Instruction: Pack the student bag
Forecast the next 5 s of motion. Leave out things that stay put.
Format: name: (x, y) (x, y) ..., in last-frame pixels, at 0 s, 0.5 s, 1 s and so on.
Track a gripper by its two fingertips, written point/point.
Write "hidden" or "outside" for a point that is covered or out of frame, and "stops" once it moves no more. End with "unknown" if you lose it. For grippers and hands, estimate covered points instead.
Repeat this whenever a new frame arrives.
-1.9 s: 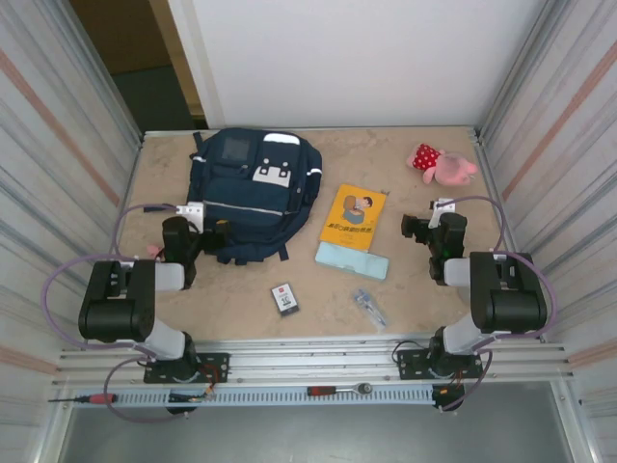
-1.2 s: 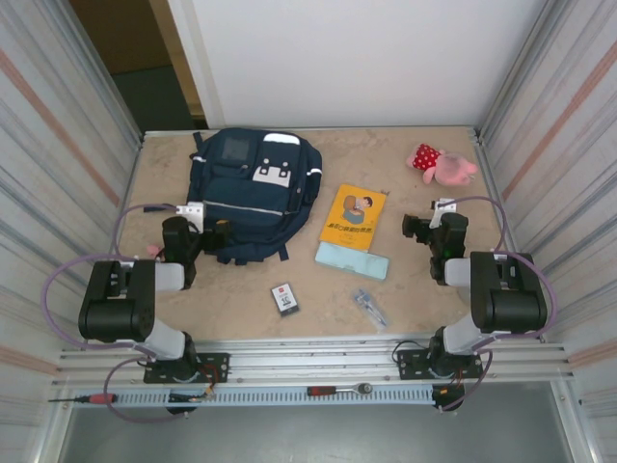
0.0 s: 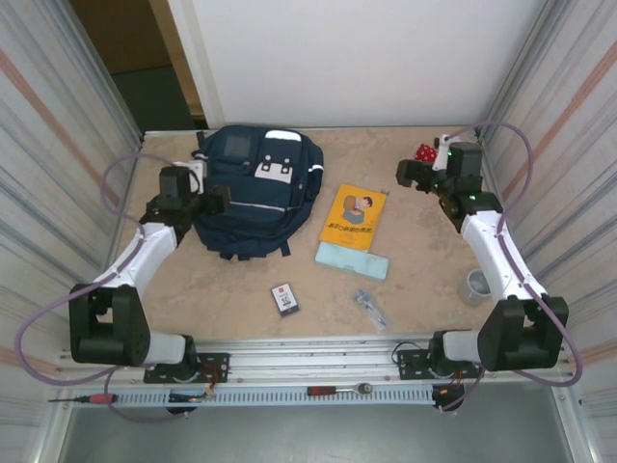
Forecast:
navy blue backpack: (257, 191) (261, 193) (263, 196) (261, 202) (262, 211) (261, 211) (261, 209) (260, 208) (256, 213) (250, 220) (245, 228)
robot's left gripper: (200, 194)/(224, 192) (214, 230)/(227, 225) (258, 251)/(267, 249) (241, 231)/(254, 227) (244, 230)/(258, 233) (274, 230)/(281, 249) (288, 231)/(291, 256) (286, 218)/(292, 246) (291, 227)/(294, 238) (266, 209)/(267, 210) (258, 213)/(258, 214)
robot's right gripper: (403, 165)/(436, 169) (312, 221)/(341, 225) (288, 232)/(314, 239) (289, 235)/(300, 240) (284, 257)/(301, 262) (323, 236)/(346, 243) (327, 238)/(350, 244) (327, 240)/(351, 246) (327, 239)/(350, 244) (332, 235)/(354, 234) (322, 234)/(334, 221)

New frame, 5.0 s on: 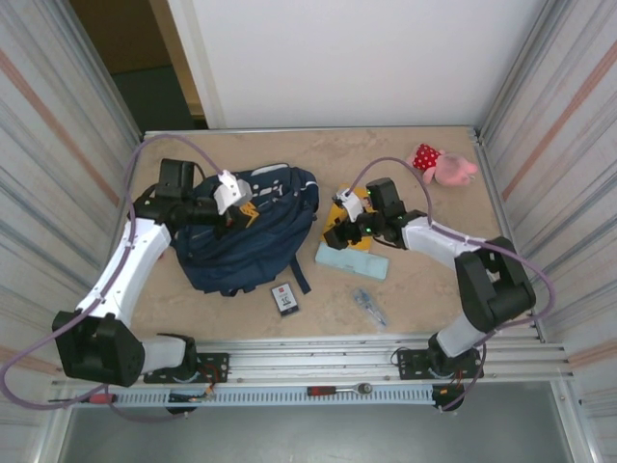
navy blue backpack: (245, 228) (245, 229) (245, 229) (246, 229) (249, 228) (251, 227) (253, 227) (255, 226) (256, 225) (259, 226) (261, 226)
robot's left gripper: (258, 213)/(258, 214) (258, 213)/(258, 214) (257, 213)/(257, 214) (258, 210)/(259, 211) (268, 210)/(269, 211) (274, 211)/(274, 211) (277, 211)/(277, 212) (284, 209)/(285, 210) (286, 205)/(286, 206) (285, 208)/(286, 209) (284, 209)/(287, 213)
robot's right gripper: (321, 234)/(334, 221) (305, 233)/(312, 220) (313, 224)/(313, 222) (309, 237)/(310, 236) (303, 250)/(304, 249) (299, 251)/(300, 249) (299, 246)/(299, 246) (286, 269)/(286, 269) (266, 274)/(283, 264) (301, 231)/(320, 244) (293, 230)/(296, 233)

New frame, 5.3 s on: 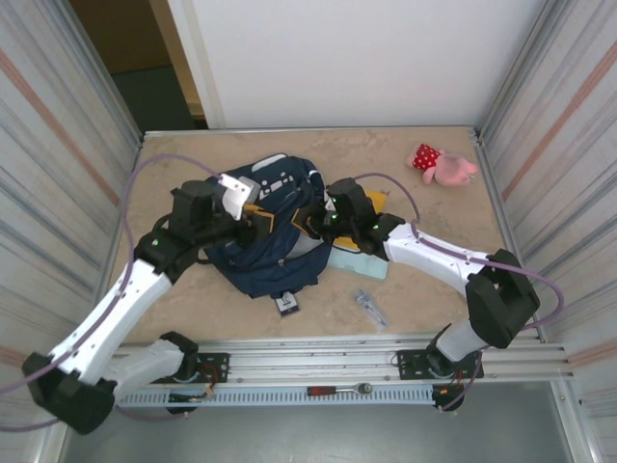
navy blue backpack: (262, 225) (254, 216) (252, 215) (251, 214) (250, 214) (250, 213) (258, 213) (266, 213) (275, 214) (288, 218) (289, 221)
light blue pencil case: (352, 260) (352, 260) (352, 260) (352, 260) (352, 260) (352, 260) (353, 261) (355, 262) (359, 262) (375, 258) (375, 258)
robot's left gripper: (265, 213)/(274, 219) (267, 273)/(280, 273) (249, 264)/(262, 260) (258, 259)/(269, 256) (261, 248)/(262, 248) (259, 246)/(259, 245) (261, 261)/(261, 261) (256, 256)/(256, 256) (268, 256)/(268, 256) (235, 238)/(235, 238) (221, 221)/(231, 217)
robot's right gripper: (291, 219)/(292, 220) (281, 207)/(282, 208) (273, 206)/(274, 207) (269, 205)/(270, 206) (269, 204)/(270, 205) (278, 210)/(279, 210) (289, 214)/(290, 214) (295, 201)/(307, 211) (293, 226)/(295, 229) (311, 181)/(311, 182) (301, 179)/(301, 180)

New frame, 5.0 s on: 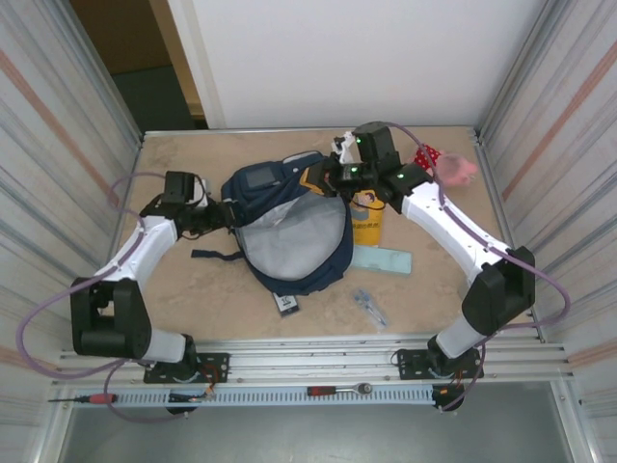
navy blue backpack: (289, 221) (271, 208) (266, 196) stops
yellow book: (358, 214) (358, 214) (358, 214) (358, 214) (358, 214) (358, 214) (358, 214) (357, 214) (352, 213) (343, 212) (335, 209)
robot's left gripper: (221, 220)/(231, 216) (207, 201)/(222, 195) (230, 214)/(246, 210) (284, 219)/(299, 219) (337, 229)/(353, 231) (331, 231)/(346, 230) (333, 231)/(348, 229) (332, 226)/(345, 221) (332, 225)/(344, 219) (323, 224)/(335, 219) (317, 226)/(321, 225)
robot's right gripper: (300, 180)/(300, 180) (262, 184)/(262, 184) (268, 220)/(284, 233) (318, 227)/(335, 240) (373, 218)/(390, 229) (372, 233)/(378, 236) (375, 234)/(377, 235) (372, 234)/(374, 235) (370, 234)/(372, 235) (350, 237)/(351, 238) (340, 237)/(343, 239)

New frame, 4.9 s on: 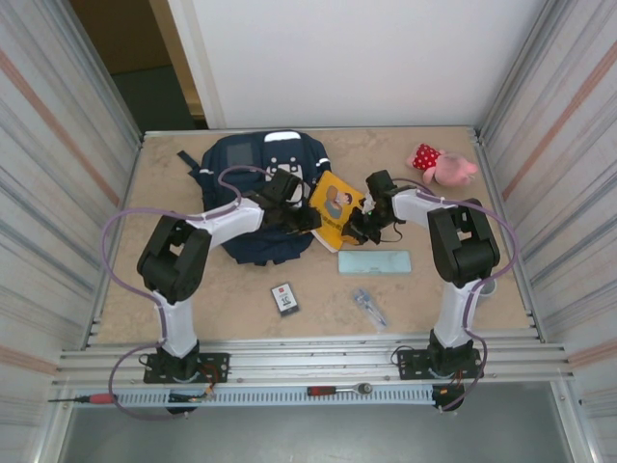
yellow book: (336, 211) (338, 195) (354, 173) (366, 167) (368, 162) (368, 165) (365, 193) (334, 248) (326, 253) (326, 233) (334, 213)
robot's left gripper: (317, 227)/(323, 225) (314, 211)/(317, 211) (343, 207)/(345, 207) (346, 202)/(348, 201) (348, 199)/(349, 199) (341, 200)/(344, 200) (290, 200)/(307, 220) (287, 225)/(291, 262) (304, 247)/(303, 260) (288, 228)/(289, 232) (293, 222)/(292, 226)
robot's right gripper: (340, 237)/(342, 239) (353, 210)/(370, 222) (370, 190)/(388, 201) (364, 187)/(374, 200) (369, 186)/(376, 200) (372, 193)/(373, 193) (379, 216)/(382, 213) (367, 259)/(368, 255) (353, 258)/(354, 253) (365, 240)/(376, 221) (350, 232)/(350, 227)

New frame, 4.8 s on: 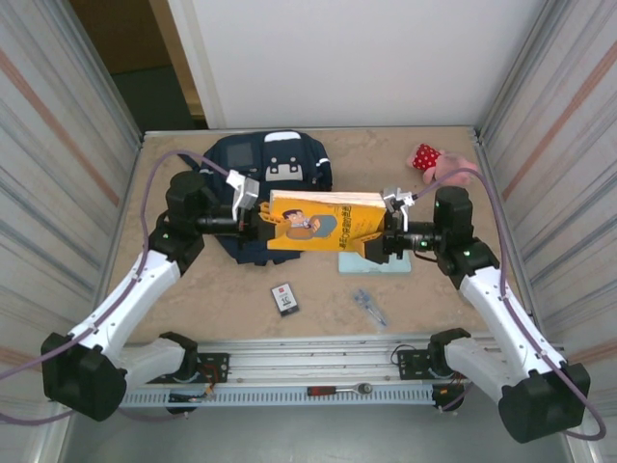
yellow book: (326, 222) (347, 200) (362, 212) (356, 219) (363, 221) (356, 224) (322, 222) (287, 207) (266, 193) (264, 191) (269, 195)
robot's left gripper: (290, 220)/(290, 224) (272, 203)/(281, 228) (262, 215)/(274, 240) (279, 203)/(288, 229) (284, 212)/(284, 212) (282, 185)/(282, 185) (281, 180)/(282, 181) (284, 180)/(284, 180) (283, 171)/(283, 172) (282, 168)/(283, 168) (278, 168)/(278, 168)
robot's right gripper: (353, 242)/(357, 224) (367, 216)/(368, 215) (375, 224)/(377, 225) (369, 230)/(372, 231) (371, 233)/(373, 234) (370, 234)/(372, 237) (326, 235)/(328, 238) (293, 211)/(294, 213) (281, 194)/(282, 196) (278, 192)/(284, 205) (290, 213)/(301, 231)

